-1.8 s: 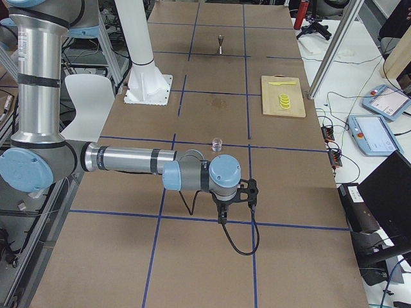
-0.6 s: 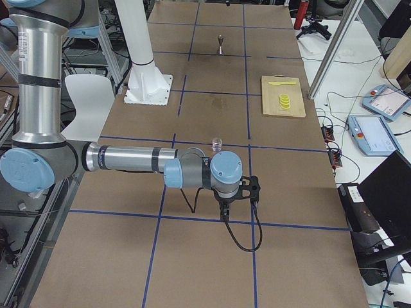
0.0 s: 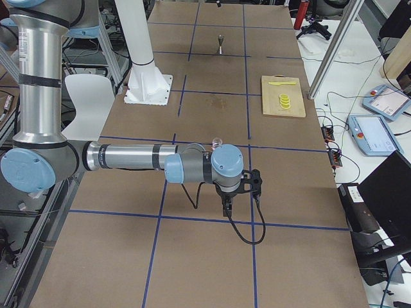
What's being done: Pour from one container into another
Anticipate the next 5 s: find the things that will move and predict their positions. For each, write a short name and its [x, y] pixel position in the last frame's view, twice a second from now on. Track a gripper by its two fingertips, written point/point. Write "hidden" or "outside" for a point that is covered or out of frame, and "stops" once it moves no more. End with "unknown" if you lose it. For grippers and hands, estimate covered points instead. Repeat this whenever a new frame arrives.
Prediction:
robot's left gripper: [218, 10]/[217, 13] [208, 28]/[209, 32] [202, 34]/[205, 40] [203, 47]/[207, 54] [207, 45]/[212, 52] [211, 41]/[216, 48] [212, 43]/[217, 50] [215, 45]/[220, 51] [219, 44]/[224, 50] stops
robot's right gripper: [227, 184]/[227, 207] [229, 147]/[226, 168] [224, 115]/[218, 131] [217, 106]/[211, 122] [212, 104]/[206, 120] [211, 103]/[205, 119] stops

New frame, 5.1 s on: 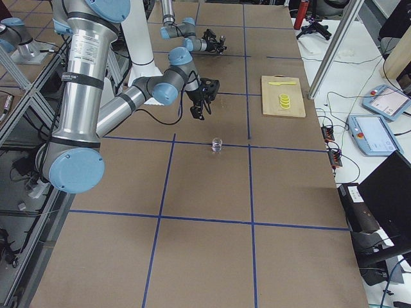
steel jigger: [222, 45] [229, 34] [237, 24] [238, 25] [237, 29] [237, 32] [234, 37] [232, 43] [229, 49] stops
robot's left gripper: [221, 46]/[224, 51] [227, 43]/[229, 44] [237, 28]/[239, 29] [240, 27]/[242, 28] [240, 31]/[242, 32] [239, 35]/[241, 36] [238, 46]/[238, 47] [235, 51]/[234, 51] [231, 57]/[231, 58] stops
robot's right gripper: [208, 104]/[202, 119] [208, 104]/[202, 119] [207, 104]/[201, 119] [201, 112]/[197, 126] [201, 113]/[197, 126] [201, 113]/[197, 127] [199, 115]/[195, 128] [201, 118]/[196, 131] [204, 125]/[201, 138] [209, 130]/[206, 143] [211, 133]/[208, 145]

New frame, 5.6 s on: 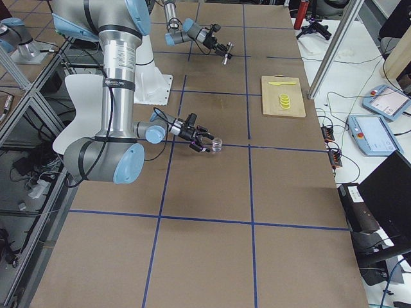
small clear glass cup: [217, 145] [217, 145] [217, 145] [217, 145] [217, 145] [217, 145] [217, 145] [217, 144] [218, 141] [221, 129] [224, 113]
steel jigger: [227, 53] [227, 54] [227, 55] [227, 55] [227, 55] [227, 55] [227, 55] [227, 54] [227, 54] [224, 57] [219, 60]
robot's left gripper: [230, 60]/[229, 61] [230, 61]/[229, 62] [230, 61]/[229, 62] [230, 61]/[229, 62] [230, 61]/[229, 62] [230, 61]/[229, 62] [230, 61]/[229, 62] [230, 61]/[229, 62] [230, 60]/[229, 61] [227, 63]/[226, 64] [221, 67]/[219, 69]
robot's right gripper: [213, 139]/[210, 150] [216, 138]/[213, 149] [219, 136]/[215, 148] [220, 138]/[216, 150] [220, 139]/[216, 151] [220, 140]/[216, 151] [221, 141]/[217, 151] [221, 143]/[218, 151] [222, 142]/[220, 148] [226, 127]/[224, 133] [229, 106]/[229, 110]

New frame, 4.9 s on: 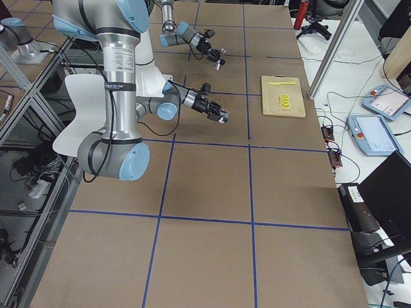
small clear glass cup: [223, 117] [227, 98] [229, 84] [230, 78] [230, 72] [230, 71] [229, 70] [228, 70] stops
steel jigger: [220, 59] [216, 65] [212, 70] [212, 73] [211, 76] [211, 78] [211, 80] [211, 81] stops
robot's left gripper: [222, 67]/[220, 68] [217, 71]/[215, 72] [215, 77]/[214, 78] [214, 78]/[212, 79] [213, 83]/[211, 84] [213, 85]/[211, 86] [213, 86]/[211, 88] [214, 87]/[212, 89] stops
robot's right gripper: [228, 110]/[228, 115] [231, 90]/[232, 94] [231, 84]/[233, 86] [232, 79]/[235, 81] [232, 73]/[236, 74] [232, 71]/[236, 71] [230, 72]/[233, 71] stops

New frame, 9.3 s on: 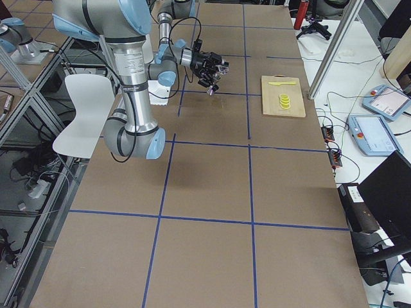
small clear glass cup: [223, 67] [223, 67] [223, 66] [223, 65] [224, 62] [227, 65] [231, 72] [236, 79] [236, 85] [236, 92] [236, 98]
steel jigger: [213, 85] [213, 85] [213, 85] [213, 85] [213, 85] [214, 82] [216, 75] [218, 69] [224, 62] [229, 54] [235, 46]
robot's left gripper: [216, 92]/[214, 93] [216, 92]/[214, 93] [216, 92]/[214, 93] [216, 92]/[214, 93] [216, 91]/[214, 93] [216, 90]/[214, 91] [217, 87]/[215, 88] [221, 78]/[219, 79] [229, 65]/[228, 66] [233, 56]/[233, 57] [237, 50]/[237, 52]
robot's right gripper: [225, 71]/[228, 65] [226, 71]/[228, 65] [226, 69]/[228, 63] [226, 68]/[228, 63] [226, 66]/[228, 63] [228, 62]/[230, 61] [234, 65]/[236, 65] [239, 79]/[241, 80] [240, 95]/[242, 99] [241, 98]/[241, 103] [240, 98]/[240, 104]

